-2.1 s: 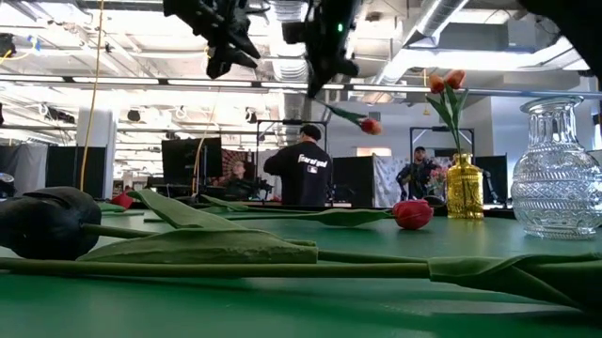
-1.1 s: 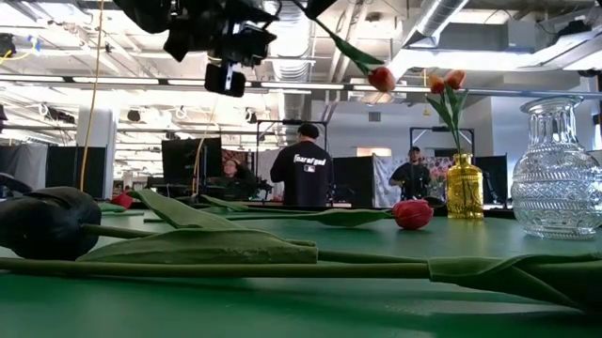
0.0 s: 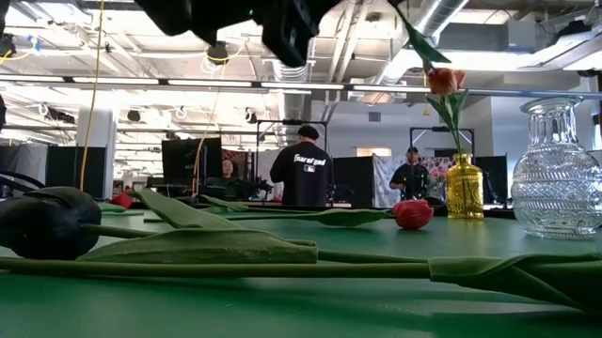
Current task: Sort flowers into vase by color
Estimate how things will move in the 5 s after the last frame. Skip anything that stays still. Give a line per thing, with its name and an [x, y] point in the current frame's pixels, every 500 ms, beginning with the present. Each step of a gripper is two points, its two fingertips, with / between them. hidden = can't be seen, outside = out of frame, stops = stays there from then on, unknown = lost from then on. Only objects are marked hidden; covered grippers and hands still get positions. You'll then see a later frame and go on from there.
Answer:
orange tulip: [423, 44] [406, 40] [397, 38] [394, 32] [390, 28] [386, 28] hidden hidden hidden hidden [371, 2]
robot's left gripper: outside outside outside outside outside outside [356, 38]/[356, 38] outside outside outside outside
robot's right gripper: [394, 2]/[394, 2] outside outside outside outside outside outside outside outside outside outside

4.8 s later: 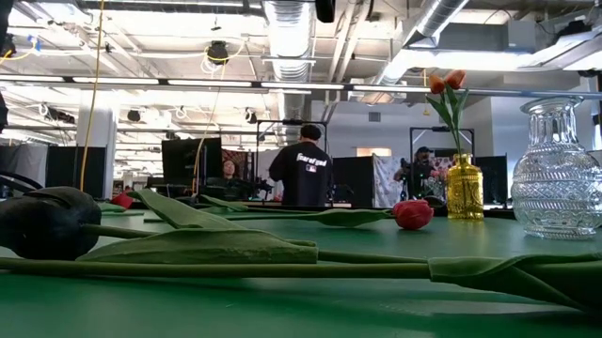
orange tulip: [371, 2] [371, 3] hidden [462, 9] [482, 40] [483, 56] [473, 70] [461, 95] [455, 113] [454, 121] [453, 124]
robot's left gripper: outside outside [354, 26]/[361, 5] [328, 61]/[335, 44] [327, 64]/[335, 48] [326, 65]/[334, 50] [325, 66]/[334, 50] [325, 66]/[334, 50] [327, 64]/[335, 48] [319, 74]/[326, 58] [308, 80]/[308, 65]
robot's right gripper: outside outside outside [447, 2]/[447, 2] [480, 49]/[480, 50] [472, 72]/[472, 73] [463, 87]/[464, 87] [452, 111]/[453, 111] [447, 122]/[452, 122] [446, 120]/[461, 118] [464, 116]/[478, 117]

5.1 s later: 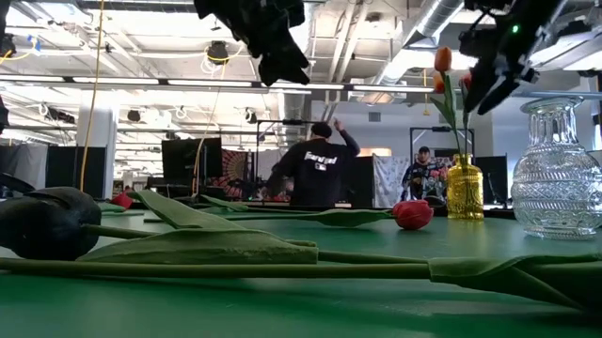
red tulip: [339, 217] [339, 217] [339, 217] [339, 217] [339, 217] [356, 186] [347, 85] [327, 6] hidden [422, 2] [431, 3]
robot's left gripper: [306, 81]/[305, 67] [300, 93]/[299, 76] [297, 149]/[295, 144] [290, 186]/[289, 185] [292, 224]/[291, 227] [294, 218]/[294, 218] [337, 72]/[338, 72] outside outside outside outside
robot's right gripper: [465, 112]/[479, 115] [481, 50]/[478, 77] outside/[478, 8] outside outside/[451, 6] outside/[447, 4] outside outside outside outside outside

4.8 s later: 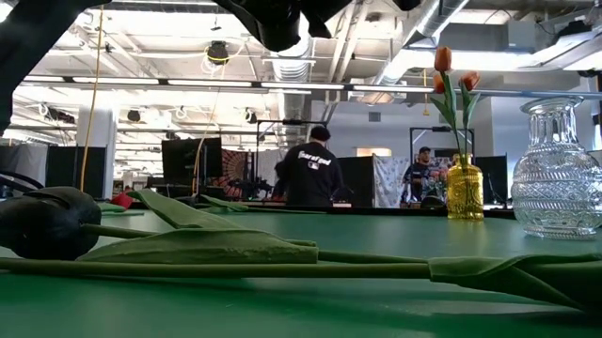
red tulip: [422, 2] [444, 5] [444, 5] [455, 5] [480, 7] [507, 18] [525, 28] [518, 43] [514, 58] stops
robot's left gripper: outside outside outside outside outside outside [361, 2]/outside [352, 45]/[354, 37] [347, 45]/[348, 36] [330, 40]/[328, 29] [332, 7]/outside
robot's right gripper: outside outside outside outside outside outside [522, 25]/[522, 25] [518, 57]/[517, 59] [543, 65]/[537, 75] outside outside

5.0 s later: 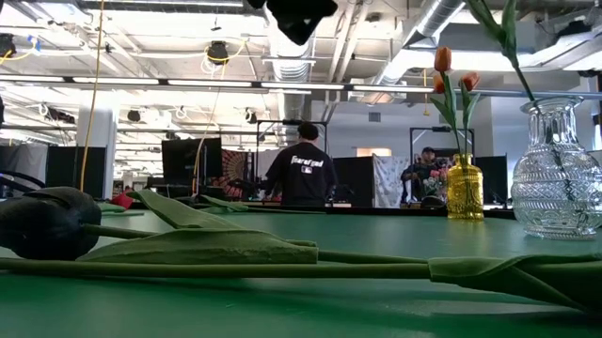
red tulip: [423, 274] [423, 274] [423, 274] [423, 274] [423, 274] [423, 274] [457, 134] [433, 53] hidden hidden hidden
robot's left gripper: [332, 7]/outside outside outside [360, 119]/[340, 80] [344, 230]/[331, 243] [304, 316]/outside [385, 141]/[385, 141] [319, 35]/[319, 35] outside outside outside

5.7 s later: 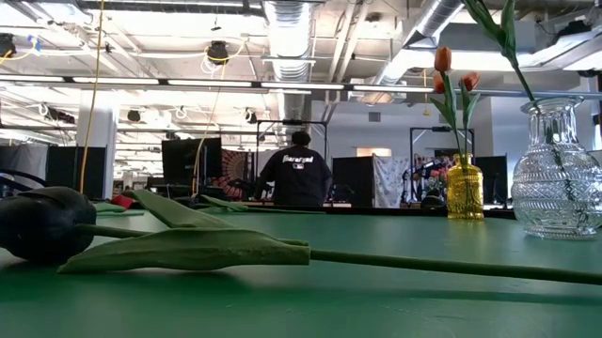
red tulip: hidden hidden hidden hidden hidden [547, 16] [537, 32] [539, 47] [525, 57] stops
robot's left gripper: outside outside outside outside outside outside outside outside outside [280, 43]/[290, 26] [185, 103]/[194, 102]
robot's right gripper: outside outside outside outside outside outside outside [525, 1]/[522, 8] [561, 6]/[541, 34] outside outside

